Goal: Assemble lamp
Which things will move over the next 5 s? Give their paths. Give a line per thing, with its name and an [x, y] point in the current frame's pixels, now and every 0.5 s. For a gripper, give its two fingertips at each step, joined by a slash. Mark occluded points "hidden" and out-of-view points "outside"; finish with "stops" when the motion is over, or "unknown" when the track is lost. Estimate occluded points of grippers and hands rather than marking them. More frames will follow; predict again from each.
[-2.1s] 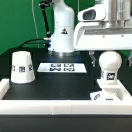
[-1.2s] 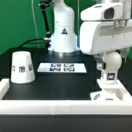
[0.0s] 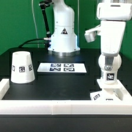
gripper: [108, 68]/[108, 63] [104, 68]/[112, 64] [101, 67]/[116, 65] [98, 66]/[118, 66] [97, 65]/[118, 67] [99, 64]/[118, 68] [106, 63]/[116, 68] [108, 63]/[114, 69] [106, 63]/[123, 68] [102, 65]/[126, 67] [98, 67]/[124, 65]

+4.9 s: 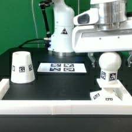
white lamp bulb: [110, 67] [110, 67] [109, 66] [108, 66] [108, 67] [108, 67] [109, 67] [108, 66] stops
gripper: [98, 66]/[124, 65] [100, 66]/[123, 62] [100, 68]/[118, 62] [105, 69]/[112, 64] [107, 70]/[106, 64] [105, 69]/[106, 64] [101, 68]/[114, 65] [99, 67]/[117, 65] [96, 65]/[117, 66] [97, 65]/[117, 68] [102, 64]/[118, 69]

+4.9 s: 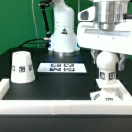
white lamp bulb: [107, 66] [108, 66] [109, 66] [110, 66] [110, 67] [110, 67] [110, 67] [109, 67] [108, 66] [105, 65] [102, 64]
white lamp base: [107, 94] [107, 94] [106, 94] [106, 94] [107, 94] [107, 94] [106, 94] [105, 94] [105, 93] [100, 91] [99, 91]
gripper: [100, 65]/[117, 68] [107, 64]/[116, 70] [107, 63]/[119, 69] [104, 63]/[125, 67] [101, 65]/[126, 66] [98, 67]/[123, 65] [99, 69]/[119, 64] [101, 69]/[115, 65] [99, 67]/[117, 65] [94, 66]/[117, 65] [91, 65]/[116, 64]

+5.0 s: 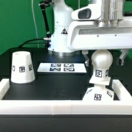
gripper: [91, 65]/[116, 64] [84, 50]/[107, 49] [73, 45]/[96, 44] [73, 45]/[96, 44] [67, 46]/[88, 45] [41, 46]/[62, 45] [33, 46]/[54, 45] [25, 47]/[45, 46] [21, 48]/[40, 47] [20, 53]/[40, 52] [21, 58]/[40, 57]

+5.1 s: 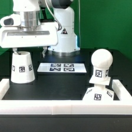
white lamp base: [99, 91] [99, 91] [99, 91] [99, 91] [99, 91] [99, 91] [99, 91] [99, 91] [99, 91] [98, 91] [95, 91]
white conical lamp shade: [22, 68] [23, 68] [24, 67] [41, 57] [52, 49] [60, 45] [84, 31] [96, 29] [103, 41] [101, 54] [98, 62]
gripper: [21, 59]/[40, 58] [27, 59]/[35, 58] [30, 58]/[32, 58] [48, 50]/[50, 50] [62, 38]/[63, 38] [68, 35]/[70, 35] [93, 20]/[95, 19] [110, 16]/[112, 16] [116, 33]/[118, 32] [114, 47]/[116, 47] [108, 50]/[113, 50]

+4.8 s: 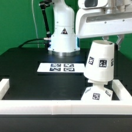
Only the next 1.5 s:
white lamp base: [97, 91] [91, 91] [84, 91] [81, 91]
white conical lamp shade: [101, 61] [93, 64] [86, 66] [83, 67]
gripper: [112, 50]/[114, 50] [98, 50]/[115, 48] [89, 38]/[114, 37] [89, 36]/[113, 35]

